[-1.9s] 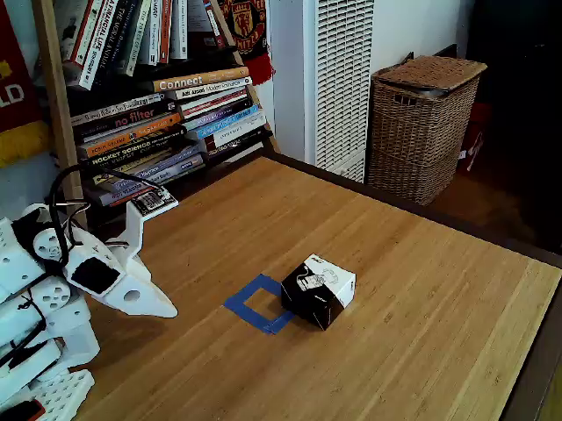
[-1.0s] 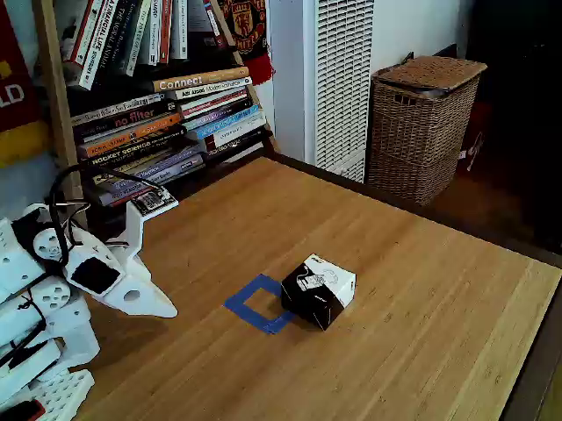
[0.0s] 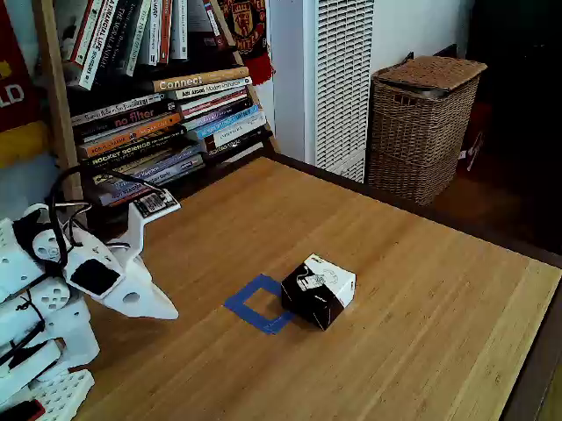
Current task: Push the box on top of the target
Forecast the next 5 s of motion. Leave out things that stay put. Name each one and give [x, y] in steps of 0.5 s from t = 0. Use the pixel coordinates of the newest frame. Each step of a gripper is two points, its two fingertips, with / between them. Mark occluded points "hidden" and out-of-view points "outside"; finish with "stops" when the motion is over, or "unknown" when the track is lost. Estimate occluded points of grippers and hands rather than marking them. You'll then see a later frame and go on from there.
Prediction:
black and white box: [318, 291] [318, 291] [318, 291] [318, 291] [318, 291] [318, 291] [318, 291] [318, 291] [318, 291] [318, 291] [306, 285]
gripper: [171, 315]/[171, 316] [181, 294]/[181, 294] [188, 256]/[188, 256] [241, 218]/[241, 218] [301, 241]/[301, 241] [343, 243]/[343, 243] [366, 262]/[365, 262] [379, 283]/[379, 283] [385, 292]/[385, 292] [374, 292]/[374, 292] [358, 295]/[358, 296]

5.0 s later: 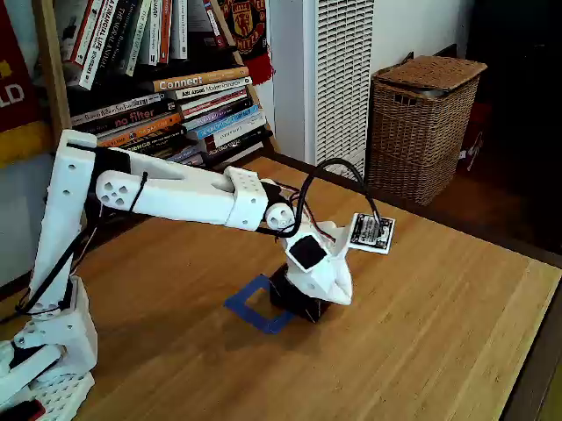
black and white box: [306, 285] [301, 283] [297, 282] [292, 280] [289, 279] [285, 277] stops
gripper: [358, 295]/[358, 296] [352, 294]/[352, 295] [345, 296]/[345, 296] [340, 296]/[340, 296] [337, 292]/[336, 293] [332, 295]/[332, 295] [348, 279]/[348, 280] [356, 248]/[356, 249] [341, 228]/[341, 228] [326, 236]/[327, 236] [319, 247]/[319, 247]

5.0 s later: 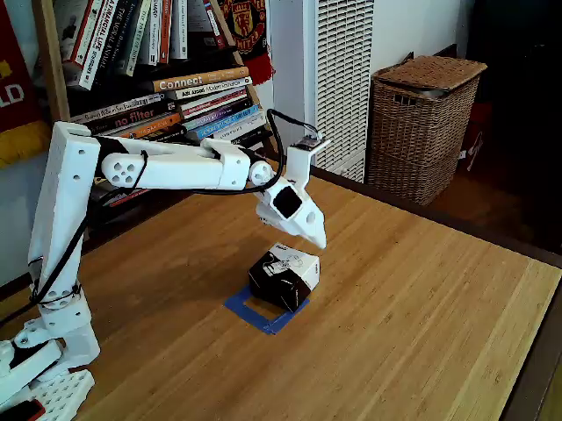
black and white box: [284, 277] [284, 277] [280, 281] [276, 285] [271, 289] [269, 291] stops
gripper: [319, 247]/[319, 247] [308, 259]/[308, 259] [300, 261]/[301, 261] [294, 267]/[294, 268] [288, 272]/[288, 272] [295, 270]/[295, 270] [302, 269]/[303, 269] [307, 269]/[307, 269] [306, 277]/[306, 277] [310, 269]/[310, 269] [310, 238]/[311, 238]

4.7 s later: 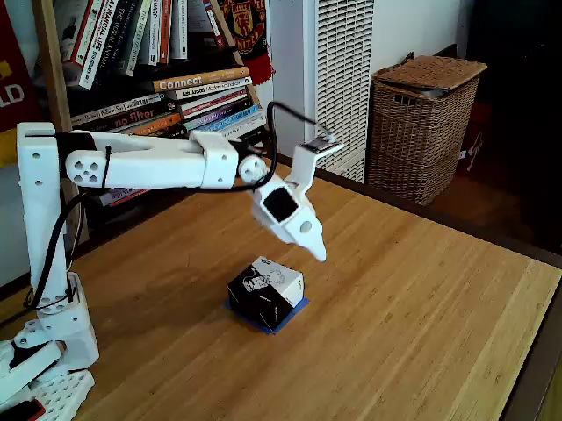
gripper: [320, 255]/[320, 255] [296, 234]/[296, 234] [272, 229]/[272, 229] [240, 231]/[240, 231] [218, 228]/[218, 229] [210, 234]/[210, 235] [205, 255]/[205, 256] [203, 277]/[203, 278] [191, 293]/[191, 293] [170, 307]/[170, 307] [170, 307]/[170, 308]

